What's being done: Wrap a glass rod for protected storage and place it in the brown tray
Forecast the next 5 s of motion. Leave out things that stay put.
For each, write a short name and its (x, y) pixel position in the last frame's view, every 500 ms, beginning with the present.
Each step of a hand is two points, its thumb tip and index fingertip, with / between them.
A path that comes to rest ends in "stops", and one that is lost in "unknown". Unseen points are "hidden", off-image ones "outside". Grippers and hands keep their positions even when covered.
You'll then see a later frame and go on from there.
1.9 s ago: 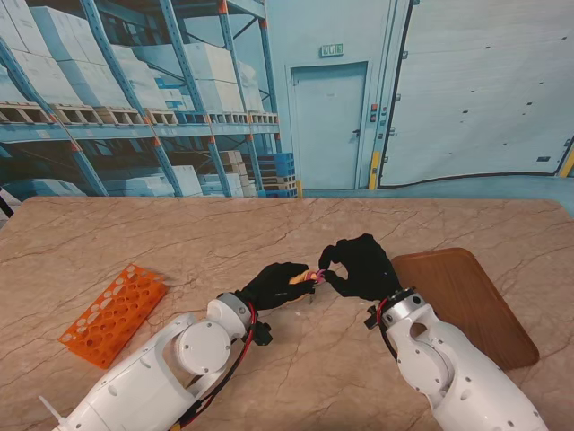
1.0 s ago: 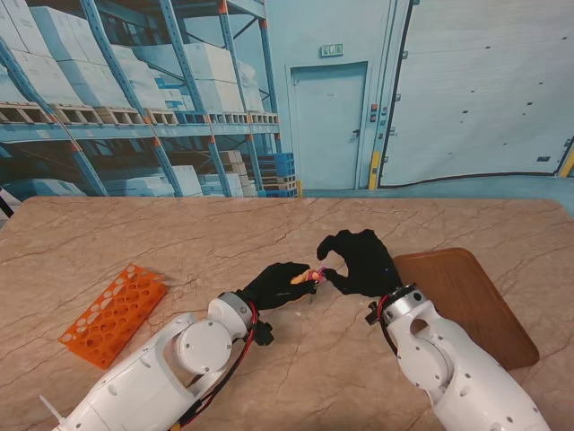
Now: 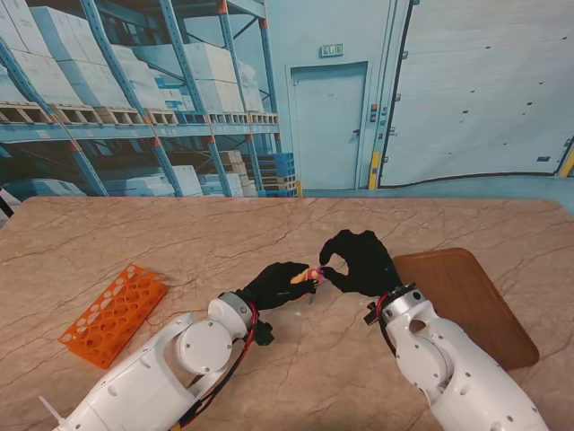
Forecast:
right hand: (322, 270)/(323, 263) (320, 274)/(318, 267) (321, 276)/(317, 269) (326, 271)/(324, 260) (330, 266)/(330, 260) (330, 279)/(329, 266) (325, 278)/(324, 264) (323, 280)/(324, 269) (325, 286)/(327, 275) (328, 285)/(328, 277) (330, 279)/(328, 272)

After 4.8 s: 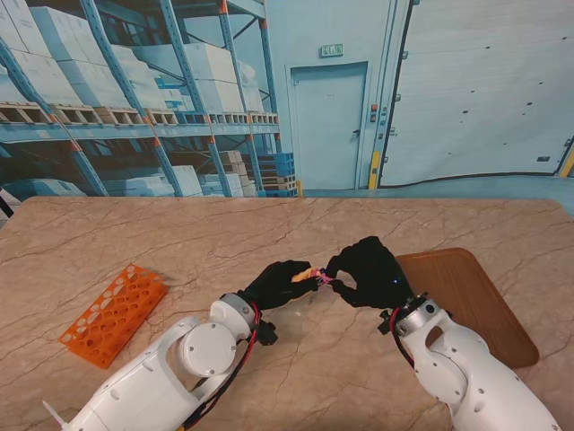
right hand: (330, 282)/(328, 274) (329, 276)/(327, 269) (328, 271)/(325, 265) (329, 269)/(322, 261) (329, 268)/(323, 258) (329, 269)/(323, 257) (329, 269)/(324, 258) (328, 268)/(328, 259) (327, 269)/(330, 263) (325, 273)/(327, 267) (324, 274)/(323, 266)

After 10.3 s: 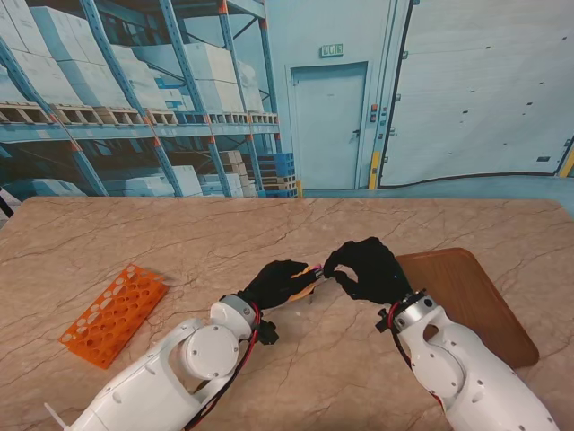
right hand: (334, 273)/(326, 274) (337, 272)/(330, 271) (334, 268)/(330, 265) (327, 265)/(324, 262) (324, 267)/(319, 264) (321, 270)/(316, 268) (321, 274)/(315, 268) (322, 278)/(314, 268) (320, 278)/(313, 267) (322, 279)/(315, 264) (323, 273)/(319, 262)

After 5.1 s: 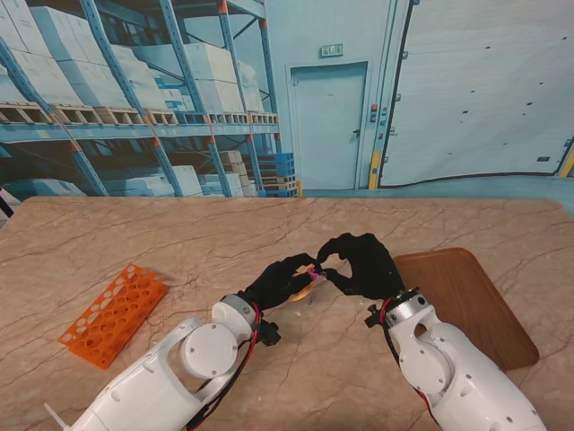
left hand: (311, 277)/(318, 266) (309, 278)/(314, 262) (321, 284)/(317, 267) (322, 272)/(317, 264) (314, 274)/(319, 265) (308, 279)/(321, 266) (305, 278)/(319, 262) (303, 278)/(316, 260) (302, 280)/(311, 259) (308, 282)/(309, 258) (319, 285)/(311, 258)
right hand: (323, 272)/(319, 261) (319, 275)/(314, 264) (320, 277)/(312, 260) (316, 277)/(311, 258) (319, 275)/(314, 258) (323, 272)/(319, 257) (319, 272)/(319, 258) (313, 271)/(313, 260) stops

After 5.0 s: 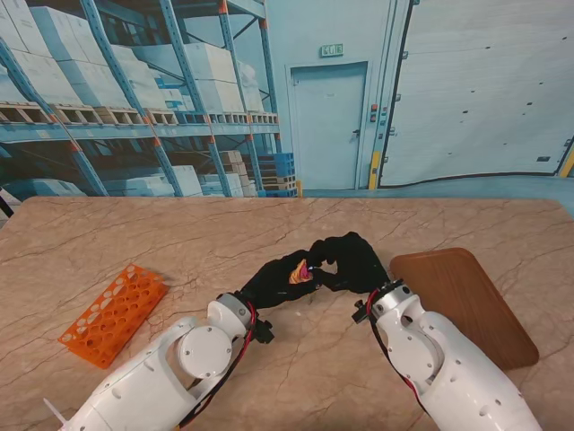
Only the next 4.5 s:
pink elastic band: (305, 271) (307, 268) (309, 267) (310, 267) (312, 267) (314, 264) (312, 265) (310, 265) (308, 260) (304, 252)
left hand: (319, 285)/(311, 258) (320, 277)/(315, 257) (314, 275)/(317, 258) (311, 279)/(317, 259) (312, 281)/(319, 268) (315, 281)/(320, 272) (315, 282)/(317, 272) (313, 282)/(315, 271) (314, 277)/(313, 263) (315, 270)/(310, 251)
right hand: (311, 270)/(309, 261) (315, 270)/(313, 259) (317, 269)/(316, 258) (318, 266)/(315, 258) (320, 264)/(317, 257) (321, 262)/(321, 255) (320, 262)/(319, 256) (317, 264)/(315, 254) (322, 264)/(321, 250) (331, 265)/(335, 249)

